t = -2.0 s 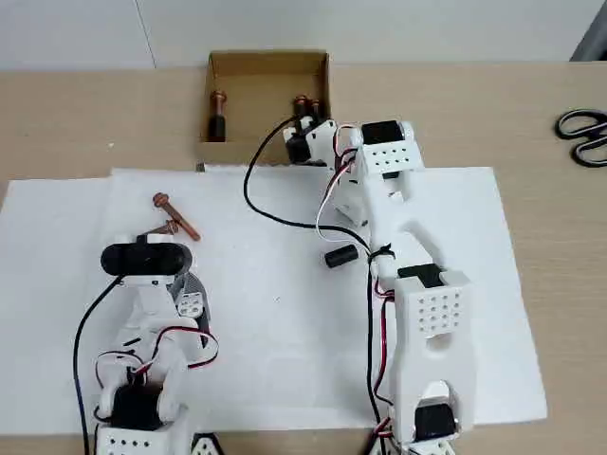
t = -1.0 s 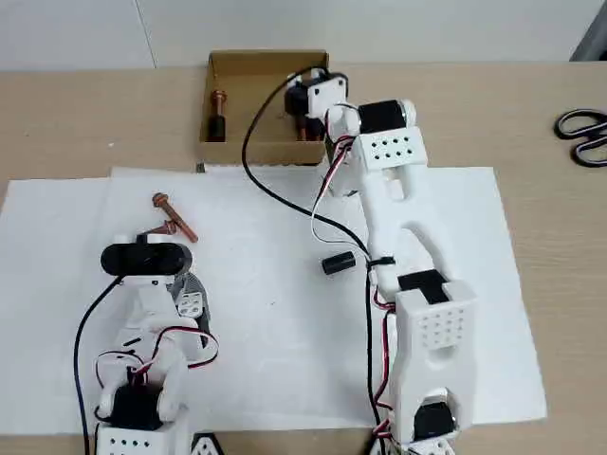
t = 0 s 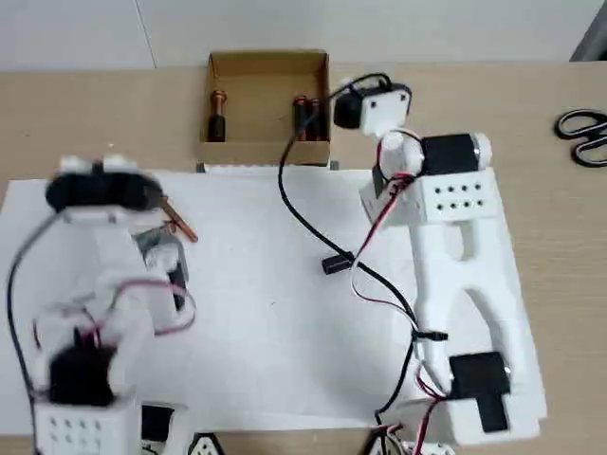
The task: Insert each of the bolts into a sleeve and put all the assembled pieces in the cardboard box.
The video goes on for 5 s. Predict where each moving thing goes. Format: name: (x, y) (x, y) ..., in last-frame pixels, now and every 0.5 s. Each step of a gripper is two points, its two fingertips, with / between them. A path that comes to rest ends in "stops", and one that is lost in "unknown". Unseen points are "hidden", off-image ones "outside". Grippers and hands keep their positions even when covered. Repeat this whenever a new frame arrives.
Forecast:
copper bolt: (155, 232) hidden (155, 232) (155, 232) (155, 232) (155, 232) (157, 230) (166, 214) hidden (208, 188) (217, 240)
left gripper: (156, 228)/(166, 229) (146, 201)/(156, 205) (133, 214)/(142, 231) (135, 221)/(143, 245) (138, 222)/(146, 246) (148, 222)/(154, 243) (155, 224)/(159, 236) (168, 204)/(173, 214) (185, 185)/(192, 193) (203, 186)/(213, 191) (212, 240)/(224, 242)
right gripper: (411, 203)/(416, 220) (430, 236)/(435, 253) (428, 262)/(433, 279) (425, 276)/(430, 293) (424, 279)/(430, 296) (424, 279)/(430, 296) (424, 279)/(430, 296) (423, 281)/(427, 298) (423, 290)/(416, 306) (418, 292)/(403, 303) (392, 283)/(375, 296)

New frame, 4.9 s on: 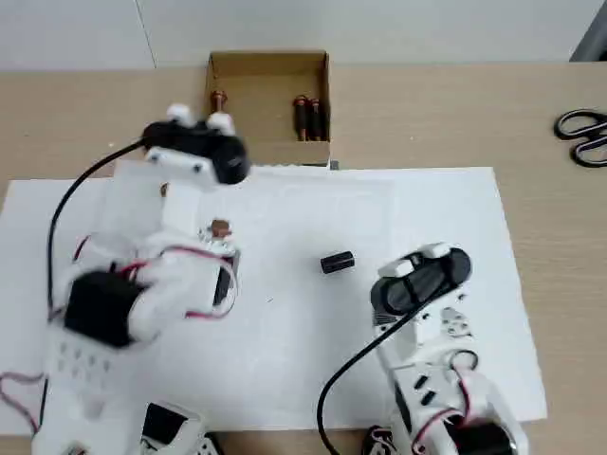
copper bolt: (218, 237) (212, 254) (228, 231) (235, 227) (254, 236) (261, 247) (266, 256) (264, 259) (257, 266) (263, 278) (265, 280)
black sleeve: hidden hidden (315, 268) (288, 277) (284, 278) (286, 277) (287, 277) (280, 281) (274, 287) stops
left gripper: (213, 237)/(225, 240) (206, 252)/(223, 251) (211, 221)/(229, 211) (219, 219)/(237, 209) (238, 225)/(256, 216) (245, 236)/(263, 229) (251, 246)/(269, 240) (250, 247)/(268, 243) (246, 255)/(264, 250) (253, 268)/(274, 266) (248, 264)/(278, 267)
right gripper: (398, 287)/(381, 300) (365, 267)/(348, 280) (322, 262)/(303, 275) (294, 266)/(275, 282) (288, 264)/(269, 281) (290, 263)/(273, 281) (291, 263)/(275, 281) (285, 267)/(269, 285) (279, 272)/(263, 289) stops

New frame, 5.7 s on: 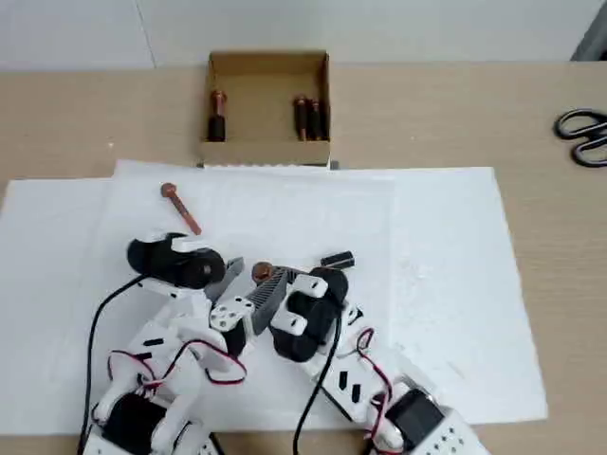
copper bolt: (268, 282) hidden (305, 261) (331, 235) hidden hidden hidden (277, 108) (262, 107) (243, 105) (238, 105)
black sleeve: (272, 288) (281, 284) (306, 264) (331, 238) hidden hidden hidden (272, 122) (258, 120) (241, 117) (237, 116)
left gripper: (241, 258)/(285, 269) (218, 242)/(262, 249) (161, 254)/(173, 255) (167, 266)/(176, 267) (176, 267)/(185, 269) (180, 267)/(189, 269) (179, 267)/(188, 269) stops
right gripper: (279, 269)/(263, 288) (286, 266)/(268, 285) (314, 247)/(293, 263) (340, 222)/(316, 234) (330, 141)/(310, 152) (313, 104)/(294, 113) (307, 96)/(281, 108) (326, 90)/(278, 109) (345, 106)/(298, 125) (363, 128)/(324, 145) (363, 162)/(334, 186)

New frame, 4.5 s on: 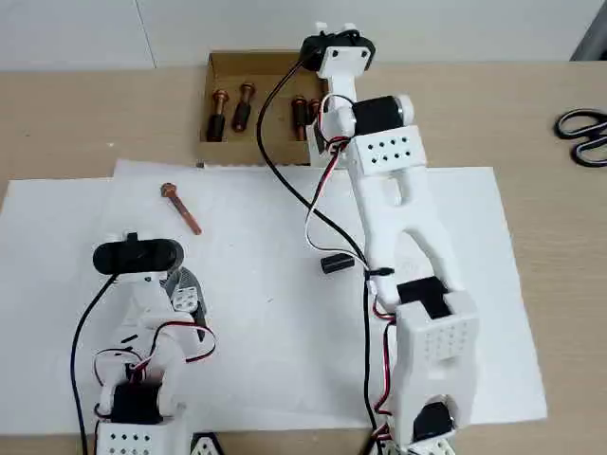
right gripper: (363, 128)/(324, 145) (363, 162)/(334, 186) (362, 196)/(343, 226) (350, 223)/(347, 258) (338, 237)/(346, 271) (334, 246)/(343, 277) (335, 248)/(343, 276) (335, 250)/(343, 274) (337, 253)/(342, 271) (340, 244)/(346, 262) (347, 225)/(353, 243)

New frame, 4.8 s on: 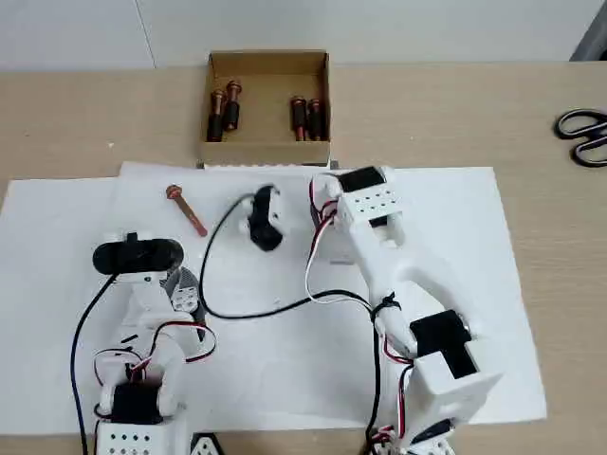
copper bolt: (186, 209) (186, 209) (186, 209) (186, 209) (186, 209) (186, 209) (186, 209) (187, 209) (184, 199) (180, 187) (178, 187)
black sleeve: hidden (358, 218) (432, 231) (437, 240) (448, 242) (454, 237) (454, 234) (454, 233) (447, 231) (439, 229) (433, 220)
left gripper: (175, 266)/(184, 267) (175, 266)/(184, 267) (160, 254)/(171, 255) (149, 208)/(163, 204) (150, 196)/(170, 184) (158, 204)/(182, 188) (159, 205)/(182, 189) (173, 202)/(186, 193) (173, 192)/(183, 185) (169, 179)/(179, 173) (167, 177)/(177, 171)
right gripper: (340, 236)/(346, 254) (358, 209)/(362, 227) (432, 222)/(437, 240) (437, 231)/(442, 249) (448, 232)/(452, 250) (454, 228)/(458, 246) (454, 224)/(458, 242) (454, 224)/(458, 242) (448, 222)/(451, 240) (440, 220)/(443, 238) (437, 212)/(433, 229)

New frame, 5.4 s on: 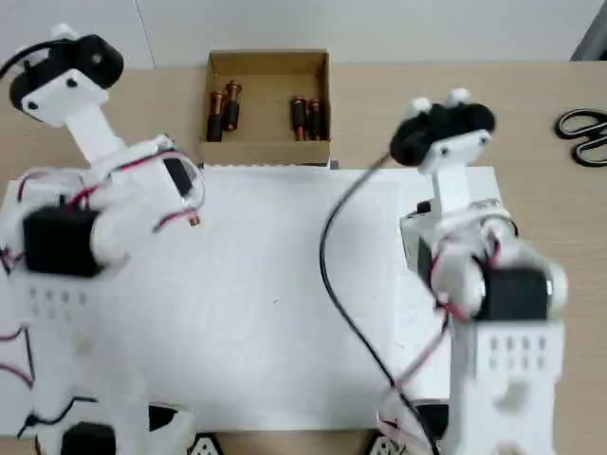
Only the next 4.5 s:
copper bolt: (178, 194) (161, 190) (146, 204) (166, 211) (209, 222) (239, 240) (253, 249) (262, 260) (278, 273) (280, 276)
black sleeve: (429, 209) (364, 250) (322, 263) (288, 277) (271, 286) (272, 286) (275, 285) (282, 281) stops
left gripper: (166, 180)/(177, 174) (150, 183)/(164, 179) (132, 202)/(148, 196) (151, 205)/(167, 201) (196, 214)/(211, 211) (227, 230)/(241, 229) (239, 239)/(253, 238) (246, 253)/(260, 251) (263, 271)/(275, 273) (254, 275)/(264, 276)
right gripper: (437, 204)/(424, 219) (371, 241)/(352, 254) (329, 251)/(307, 264) (293, 262)/(272, 277) (275, 269)/(255, 287) (275, 269)/(256, 288) (278, 268)/(259, 287) (284, 264)/(266, 284) stops

